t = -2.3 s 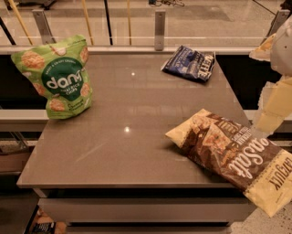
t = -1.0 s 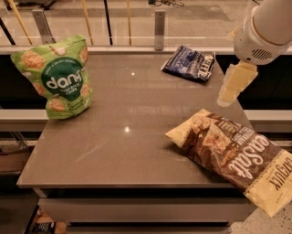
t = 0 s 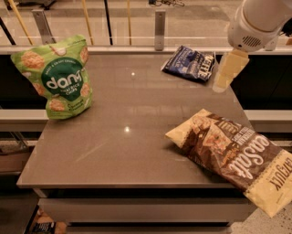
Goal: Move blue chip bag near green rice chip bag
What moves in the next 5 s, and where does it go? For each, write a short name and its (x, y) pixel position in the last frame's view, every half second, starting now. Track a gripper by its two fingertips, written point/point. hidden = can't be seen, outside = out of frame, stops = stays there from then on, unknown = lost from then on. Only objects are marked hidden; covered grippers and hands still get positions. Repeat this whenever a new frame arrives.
robot gripper: (218, 90)/(230, 37) (216, 83)/(227, 36) (212, 78)/(221, 36) (206, 76)/(216, 36) (203, 76)/(212, 37) (201, 76)/(210, 39) (198, 78)/(204, 41) (193, 79)/(197, 43) (190, 81)/(195, 45) (191, 83)/(196, 47) (190, 81)/(196, 51)

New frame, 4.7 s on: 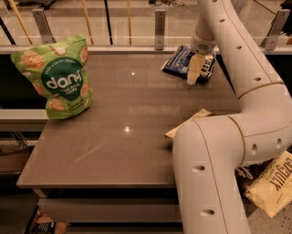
blue chip bag: (189, 64) (189, 64) (188, 64) (187, 63) (186, 63) (187, 59) (188, 55) (189, 49) (188, 42) (186, 34) (186, 25)
robot gripper: (191, 84)/(197, 48) (190, 80)/(195, 52) (189, 76)/(194, 57) (189, 74)/(193, 59) (188, 72)/(192, 61) (190, 67)/(193, 57) (192, 61)/(194, 52) (194, 54)/(196, 46) (193, 48)/(195, 40) (193, 40)/(195, 32) (193, 32)/(194, 22)

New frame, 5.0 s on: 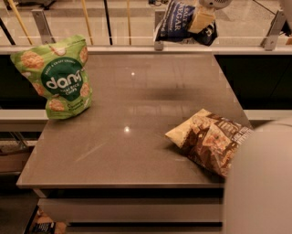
blue chip bag: (186, 25) (179, 41) (173, 56) (165, 71) (155, 82) (142, 90) (130, 98) (119, 103) (116, 106) (116, 107) (116, 108)
robot gripper: (193, 32)/(194, 22) (186, 47)/(188, 37) (180, 62)/(181, 52) (172, 76)/(173, 66) (161, 87)/(162, 77) (149, 94)/(150, 84) (137, 101)/(138, 91) (126, 107)/(127, 97) (123, 111)/(122, 96) (123, 114)/(121, 93) (124, 117)/(120, 90)

